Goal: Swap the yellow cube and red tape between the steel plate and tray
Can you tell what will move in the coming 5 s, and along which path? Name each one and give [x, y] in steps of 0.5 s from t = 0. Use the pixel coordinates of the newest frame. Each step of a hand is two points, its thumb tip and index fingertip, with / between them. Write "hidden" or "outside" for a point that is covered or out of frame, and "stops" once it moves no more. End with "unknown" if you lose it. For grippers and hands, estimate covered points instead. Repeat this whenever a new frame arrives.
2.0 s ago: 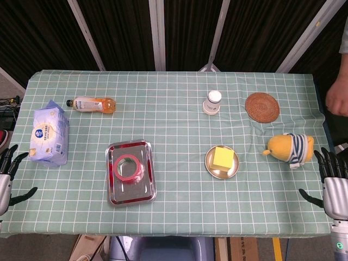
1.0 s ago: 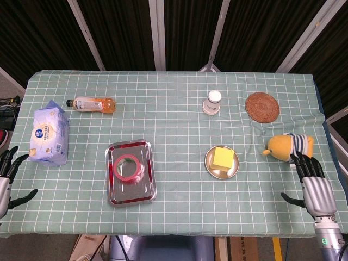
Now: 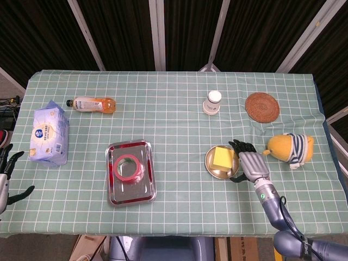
yellow cube: [223, 159] [222, 159] [213, 151] [183, 145] [181, 144] stops
red tape roll: [127, 167] [127, 167] [127, 167] [127, 167] [127, 167] [127, 167] [127, 167] [127, 167] [127, 167] [127, 167] [141, 169]
left robot hand: [34, 187]/[24, 152] [32, 186]/[21, 151] [31, 185]/[19, 151] [25, 185]/[11, 150] [31, 186]/[20, 150] [52, 183]/[48, 148] [89, 176]/[97, 142] [111, 183]/[124, 152] [124, 183]/[141, 152] [124, 183]/[137, 156] [137, 182]/[150, 156]
right robot hand: [230, 178]/[229, 142] [223, 175]/[221, 144] [215, 163]/[214, 138] [186, 157]/[183, 133] [202, 161]/[197, 127] [249, 173]/[250, 134] [279, 193]/[290, 154] [282, 193]/[294, 154] [283, 193]/[296, 155] [281, 194]/[294, 155] [283, 192]/[298, 154]

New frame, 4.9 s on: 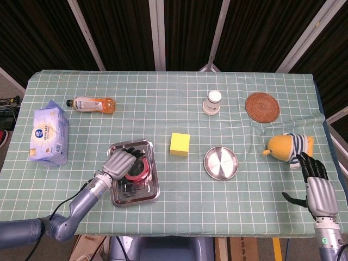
yellow cube: [180, 144] [180, 144] [180, 144] [180, 144] [180, 144] [180, 144] [180, 144] [180, 144] [156, 143] [135, 155] [127, 163]
red tape roll: [135, 167] [162, 173] [178, 178] [182, 181] stops
left robot hand: [132, 181]/[144, 155] [157, 188]/[173, 161] [173, 192]/[191, 167] [174, 192]/[192, 165] [179, 175]/[195, 146] [177, 158]/[189, 128] [179, 157]/[189, 129] [182, 155]/[190, 133] [160, 154]/[167, 132] [137, 166]/[146, 143] [129, 174]/[141, 145]
right robot hand: [282, 192]/[296, 154] [286, 192]/[302, 154] [290, 192]/[308, 153] stops

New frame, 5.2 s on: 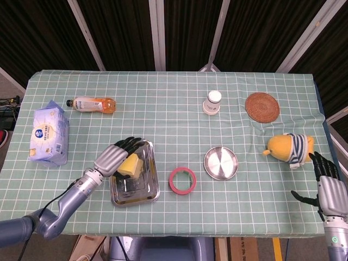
red tape roll: [182, 181] [182, 181] [182, 181] [182, 181] [183, 181] [183, 181] [197, 172] [216, 163] [224, 162] stops
left robot hand: [129, 176]/[144, 143] [98, 184]/[101, 147] [69, 192]/[65, 154] [60, 190]/[55, 152] [57, 187]/[50, 150] [55, 184]/[45, 147] [52, 182]/[40, 145] [51, 183]/[38, 145] [51, 183]/[39, 146] [49, 183]/[36, 146] [41, 185]/[27, 147]
right robot hand: [291, 191]/[309, 153] [267, 194]/[273, 154] [228, 197]/[219, 159] [202, 199]/[187, 164] [192, 198]/[178, 167] [187, 195]/[175, 168] [199, 186]/[189, 159] [219, 177]/[210, 148] [228, 176]/[219, 146] [238, 177]/[233, 141] [276, 182]/[285, 142]

